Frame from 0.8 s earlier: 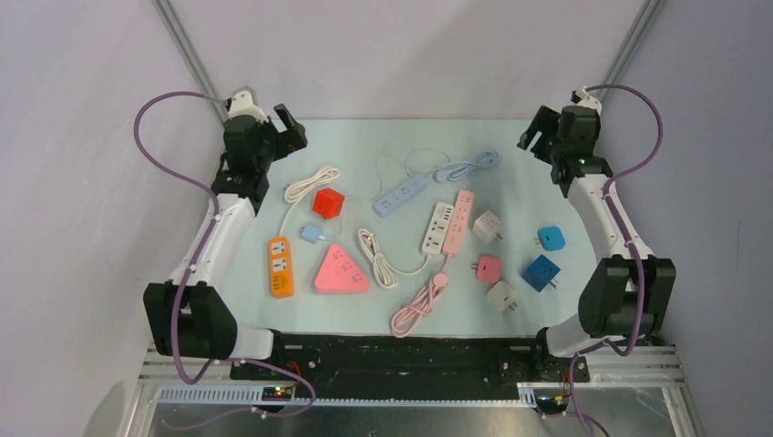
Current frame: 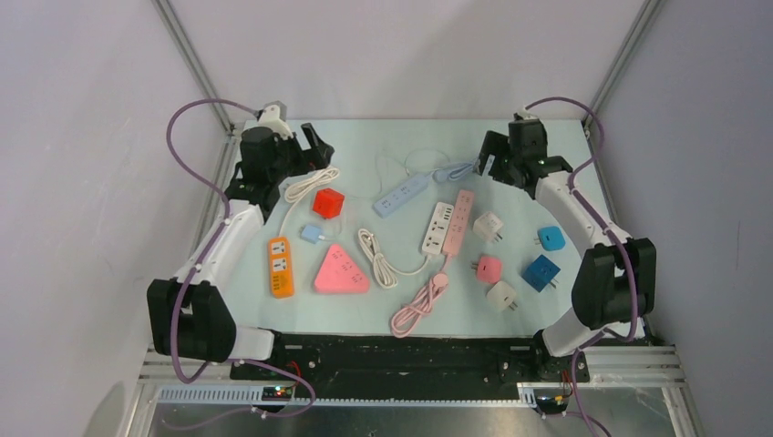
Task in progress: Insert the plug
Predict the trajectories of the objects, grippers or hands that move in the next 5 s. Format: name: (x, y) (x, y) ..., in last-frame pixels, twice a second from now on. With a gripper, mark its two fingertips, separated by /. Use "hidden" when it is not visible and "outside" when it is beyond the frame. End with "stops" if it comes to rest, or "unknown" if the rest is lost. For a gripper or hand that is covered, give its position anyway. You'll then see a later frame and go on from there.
white cube plug: (488, 227) (477, 210) (465, 192) (454, 175) (443, 158) (432, 141) (428, 135) (430, 139) (432, 143) (434, 147) (436, 151)
robot's left gripper: (302, 155)/(331, 148) (307, 155)/(337, 150) (308, 156)/(338, 151) (320, 155)/(349, 153) (366, 117)/(389, 132) (401, 130)/(417, 165) (412, 118)/(426, 157) (417, 126)/(427, 151) (399, 121)/(417, 141) (405, 138)/(420, 159) (402, 145)/(417, 166)
robot's right gripper: (477, 168)/(507, 177) (483, 214)/(508, 226) (486, 221)/(503, 232) (472, 194)/(489, 206) (436, 134)/(447, 138) (426, 129)/(427, 130) (424, 134)/(421, 135) (423, 130)/(419, 134) (420, 120)/(439, 123) (403, 146)/(432, 139) (400, 157)/(419, 151)

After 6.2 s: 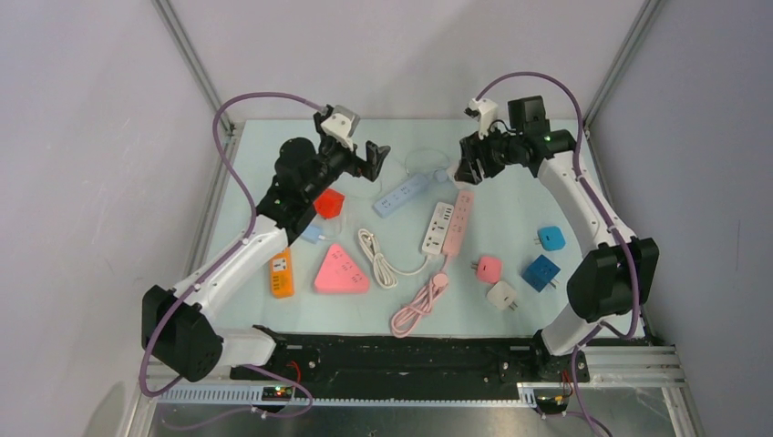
white cube plug: (460, 175) (459, 176) (465, 155) (466, 177) (465, 179) (471, 176) (473, 182) (473, 187) (471, 190) stops
robot's left gripper: (356, 127)/(389, 146) (351, 116)/(383, 134) (352, 118)/(384, 136) (342, 122)/(376, 136) (332, 133)/(367, 147) (332, 137)/(367, 151) stops
robot's right gripper: (458, 176)/(473, 166) (457, 180)/(469, 168) (455, 152)/(474, 155) (465, 168)/(480, 184) (460, 172)/(472, 189) (464, 167)/(479, 182) (463, 177)/(482, 185) (461, 188)/(480, 192) stops

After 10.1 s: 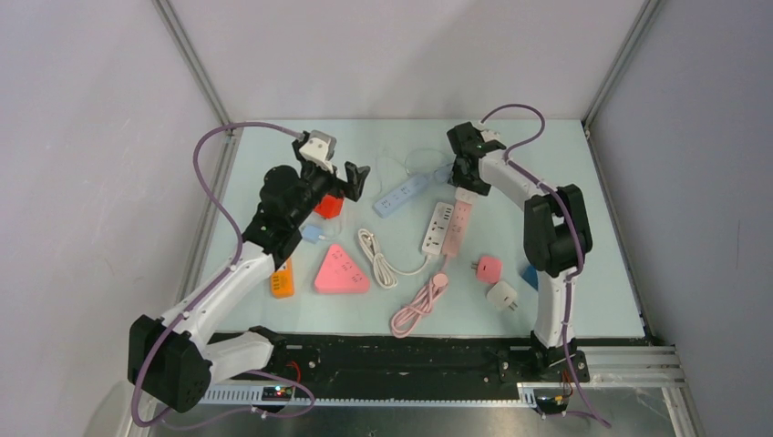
white cube plug: (465, 194) (470, 199) (474, 204) (474, 205) (474, 204) (472, 206) (472, 209) (471, 211) (471, 211) (474, 209) (475, 206)
robot's left gripper: (335, 152)/(368, 166) (349, 166)/(380, 183) (356, 178)/(386, 196) (357, 180)/(386, 198) (355, 182)/(385, 199) (352, 183)/(382, 199) stops
robot's right gripper: (463, 189)/(481, 195) (470, 197)/(488, 206) (473, 200)/(490, 210) (470, 201)/(488, 209) (470, 202)/(488, 211) (467, 205)/(485, 214) (467, 208)/(484, 218) (463, 210)/(484, 220) (459, 226)/(489, 237) (466, 206)/(491, 217) (469, 196)/(491, 207)

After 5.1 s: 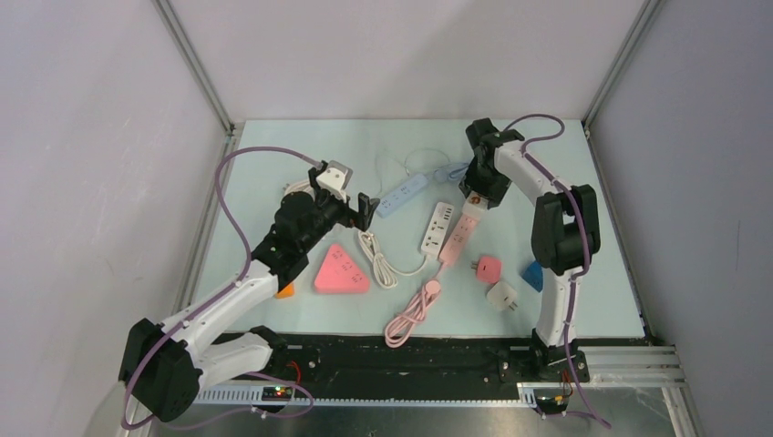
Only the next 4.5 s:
white cube plug: (475, 205) (474, 205) (473, 205) (473, 206) (473, 208) (473, 209) (477, 207) (487, 201) stops
long pink power strip: (461, 234) (461, 234) (461, 234) (461, 234) (461, 234) (461, 234) (465, 232) (474, 227) stops
robot's right gripper: (470, 197)/(489, 207) (471, 199)/(489, 207) (470, 202)/(488, 210) (469, 200)/(488, 208) (459, 206)/(486, 218) (465, 210)/(483, 219) (465, 211)/(483, 220) (477, 204)/(495, 213) (480, 192)/(509, 205) (478, 237)/(504, 250)

